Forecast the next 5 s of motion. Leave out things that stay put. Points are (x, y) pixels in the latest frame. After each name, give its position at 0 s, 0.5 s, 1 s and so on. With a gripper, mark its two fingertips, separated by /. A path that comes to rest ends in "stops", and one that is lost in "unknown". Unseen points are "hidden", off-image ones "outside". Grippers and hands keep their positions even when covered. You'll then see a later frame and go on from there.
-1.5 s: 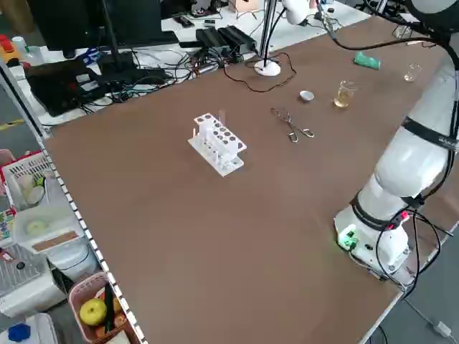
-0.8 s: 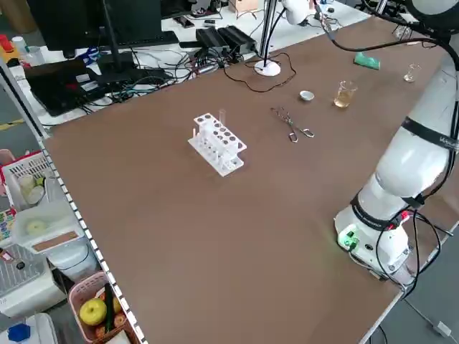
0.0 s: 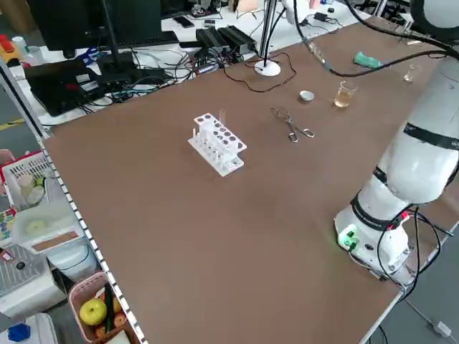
left gripper: outside outside (204, 56)/(218, 67) (207, 74)/(222, 86) (211, 97)/(227, 110) (214, 112)/(230, 124) (216, 113)/(230, 124) (217, 114)/(229, 123) (219, 115)/(229, 123) (220, 111)/(228, 118) (221, 108)/(227, 113)
right gripper: outside outside (393, 16)/(408, 21) (398, 27)/(413, 33) (404, 40)/(419, 47) (407, 53)/(423, 60) (406, 61)/(422, 68) (406, 65)/(421, 72) (405, 70)/(420, 76) (405, 70)/(418, 77) (404, 71)/(416, 78)

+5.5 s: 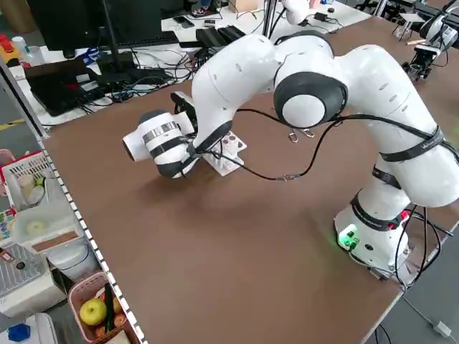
clear glass test tube: hidden hidden hidden hidden hidden hidden hidden (268, 74) (281, 76) (293, 78) (305, 82)
left gripper: (222, 105)/(226, 108) (221, 101)/(226, 105) (221, 98)/(225, 102) (222, 93)/(226, 97) (226, 81)/(230, 85) (233, 70)/(237, 74) (252, 65)/(256, 68) (271, 59)/(275, 62) (283, 64)/(288, 67) (296, 68)/(300, 71) (308, 71)/(312, 74)
right gripper: (404, 72)/(415, 80) (403, 73)/(414, 80) (402, 73)/(413, 80) (400, 74)/(411, 80) (393, 73)/(404, 79) (386, 72)/(396, 78) (374, 74)/(383, 80) (361, 75)/(370, 82) (359, 76)/(368, 82) stops

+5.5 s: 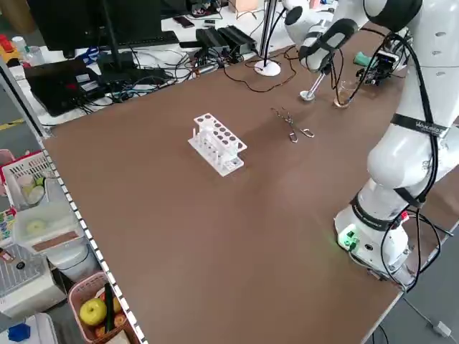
clear glass test tube: (316, 85) (323, 87) (327, 87) (330, 87) (333, 87) (334, 87) (334, 87) (335, 87) (337, 86) stops
left gripper: (320, 74)/(324, 77) (328, 77)/(333, 80) (332, 78)/(336, 81) (335, 78)/(339, 81) (337, 79)/(342, 82) stops

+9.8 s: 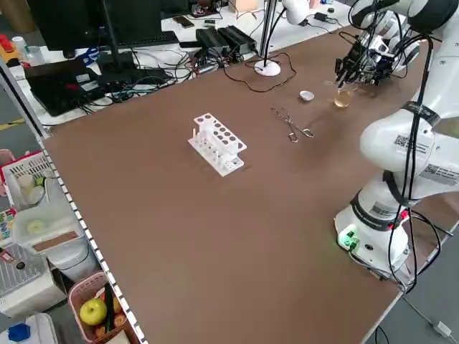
clear glass test tube: (339, 83) (316, 70) (291, 72) (266, 78) (241, 83) (230, 91) (218, 99) hidden hidden hidden hidden
small clear glass beaker: (361, 81) (360, 79) (358, 76) (356, 72) (354, 68) hidden hidden hidden hidden hidden hidden
left gripper: (336, 81)/(340, 85) (316, 68)/(320, 72) (293, 67)/(297, 72) (270, 70)/(274, 74) (247, 73)/(251, 77) (235, 78)/(239, 82) (223, 84)/(228, 87) (220, 90)/(224, 94) (222, 97)/(226, 101) (223, 102)/(227, 105) (222, 103)/(226, 106)
right gripper: (356, 76)/(365, 84) (355, 75)/(364, 82) (353, 72)/(362, 79) (351, 69)/(359, 75) (349, 65)/(357, 71) (348, 66)/(357, 72) (347, 68)/(356, 74) (347, 69)/(356, 75) stops

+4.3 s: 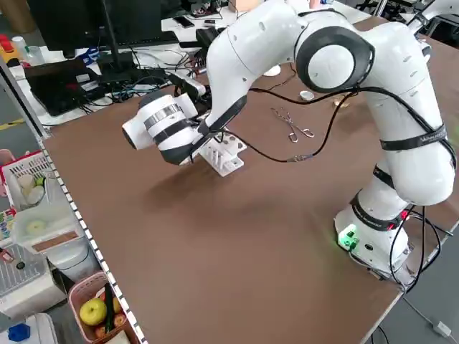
left gripper: (223, 101)/(227, 105) (222, 102)/(227, 106) (222, 103)/(226, 107) (221, 105)/(225, 108) (221, 109)/(225, 113) (221, 114)/(225, 118) (220, 118)/(225, 121) (220, 119)/(225, 124) (218, 118)/(227, 125) (216, 117)/(229, 126) (212, 104)/(226, 115)

